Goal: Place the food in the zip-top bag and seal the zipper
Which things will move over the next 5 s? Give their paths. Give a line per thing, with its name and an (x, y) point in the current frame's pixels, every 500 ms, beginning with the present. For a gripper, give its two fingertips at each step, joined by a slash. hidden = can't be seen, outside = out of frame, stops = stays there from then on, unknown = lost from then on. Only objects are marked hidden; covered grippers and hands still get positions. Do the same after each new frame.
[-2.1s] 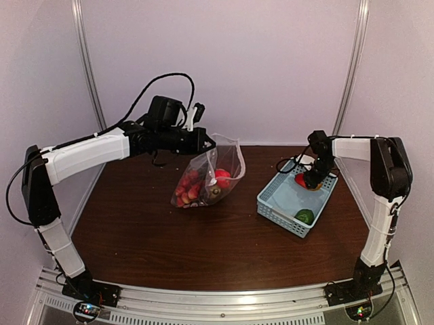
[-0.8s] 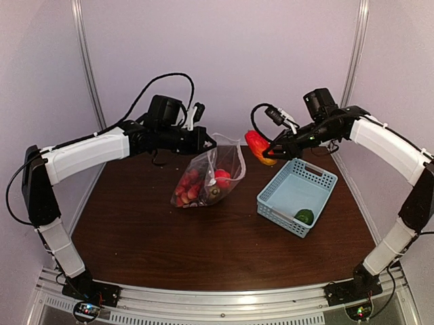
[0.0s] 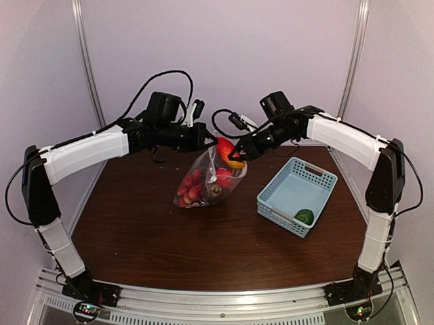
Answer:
clear zip-top bag: (213, 174) (213, 175) (211, 168) (228, 180) (232, 182) stops
red-orange mango: (230, 153) (225, 177) (223, 169) (243, 182) (248, 185) stops
round green vegetable: (304, 217) (304, 217) (304, 217) (304, 217) (304, 217) (300, 213) (275, 187) (249, 161) (238, 169) (235, 178) (235, 178)
purple eggplant: (213, 190) (212, 191) (207, 184) (227, 196) (230, 198) stops
cluster of small red fruits: (190, 189) (190, 189) (187, 186) (207, 196) stops
robot's left gripper: (217, 142)/(217, 142) (216, 143)/(216, 143) (207, 130)/(208, 130) (219, 150)/(219, 150) (220, 151)/(220, 152) (222, 152)/(222, 152) (223, 153)/(223, 153) (224, 152)/(225, 152) stops
robot's right gripper: (230, 159)/(235, 157) (225, 163)/(234, 157) (281, 155)/(290, 147) (302, 205)/(310, 194) (302, 218)/(309, 207) (299, 216)/(306, 207) (290, 166)/(297, 156) (247, 161)/(253, 150) (236, 171)/(244, 160) (229, 166)/(242, 147) (254, 156)/(265, 146)

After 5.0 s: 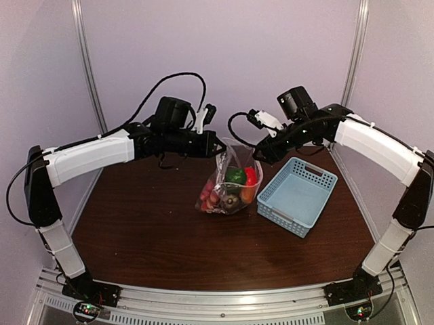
clear zip-top bag: (232, 180) (231, 181) (229, 181) (230, 179) (231, 179) (231, 178) (231, 177) (227, 179) (221, 211) (229, 214) (232, 214)
red-orange mango: (249, 185) (245, 188) (241, 190) (240, 188) (241, 189) (241, 188) (241, 188) (230, 186) (224, 213) (228, 220) (230, 219)
round green vegetable: (235, 178) (230, 180) (225, 183) (223, 181) (224, 181) (224, 181) (223, 180) hidden hidden hidden hidden
red apple: hidden hidden hidden hidden hidden hidden hidden (237, 189) (233, 230) (222, 243) (225, 241)
purple eggplant: (230, 200) (227, 202) (223, 204) (223, 202) (223, 202) (224, 202) (221, 200) (213, 200) (202, 220) (203, 214) (205, 213)
cluster of small red fruits: (210, 196) (211, 198) (213, 201) (212, 201) (212, 202) (212, 202) (212, 201) (205, 214) (194, 248) (206, 250) (207, 249)
robot's left gripper: (225, 149)/(225, 149) (224, 145)/(224, 145) (198, 159)/(212, 169) (195, 184)/(204, 193) (202, 185)/(211, 197) (202, 188)/(208, 195) (203, 187)/(204, 188) (205, 174)/(205, 174) (213, 160)/(213, 160) (216, 169)/(216, 169) (214, 166)/(214, 166)
robot's right gripper: (254, 157)/(264, 147) (257, 151)/(257, 151) (246, 163)/(246, 163) (249, 161)/(249, 161) (249, 162)/(249, 161) (250, 161)/(250, 161) (250, 160)/(250, 160) (253, 153)/(257, 147) (256, 137)/(254, 118) (221, 162)/(219, 150) (212, 163)/(212, 156)

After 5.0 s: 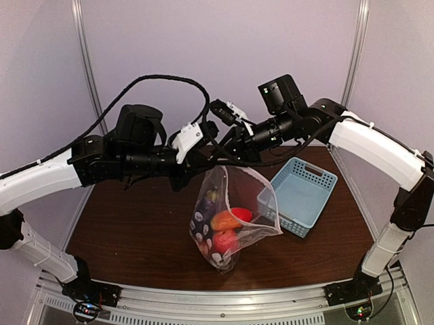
clear zip-top bag: (233, 214) (233, 208) (232, 201) (229, 189) (227, 189) (227, 189) (230, 180) (252, 137) (270, 142) (259, 160) (237, 183)
red-orange mango: (231, 219) (232, 211) (231, 203) (229, 190) (227, 190) (226, 190) (229, 182) (251, 136) (272, 138) (263, 161) (243, 192)
red apple: (225, 241) (231, 233) (234, 224) (236, 208) (234, 208) (232, 208) (235, 199) (254, 154) (283, 155) (272, 168) (245, 186)
purple eggplant: (205, 213) (206, 209) (205, 207) (204, 199) (202, 201) (201, 201) (205, 192) (229, 146) (255, 152) (244, 168) (221, 187)
cluster of small red fruits: (207, 248) (211, 243) (213, 237) (217, 223) (216, 224) (216, 224) (217, 215) (226, 172) (259, 183) (252, 180) (229, 173)
robot's left gripper: (213, 166)/(214, 166) (212, 163)/(212, 163) (203, 157)/(204, 157) (189, 156)/(189, 156) (183, 157)/(183, 157) (182, 158)/(182, 158) (187, 154)/(187, 154) (246, 95)/(246, 95) (262, 108)/(262, 108) (217, 117)/(220, 119) (179, 134)/(195, 148)
robot's right gripper: (212, 163)/(212, 156) (212, 158)/(213, 157) (225, 158)/(225, 156) (250, 158)/(250, 156) (266, 158)/(267, 156) (271, 160)/(271, 159) (276, 155)/(277, 154) (303, 106)/(303, 105) (310, 102)/(311, 102) (286, 118)/(287, 117) (289, 163)/(290, 150)

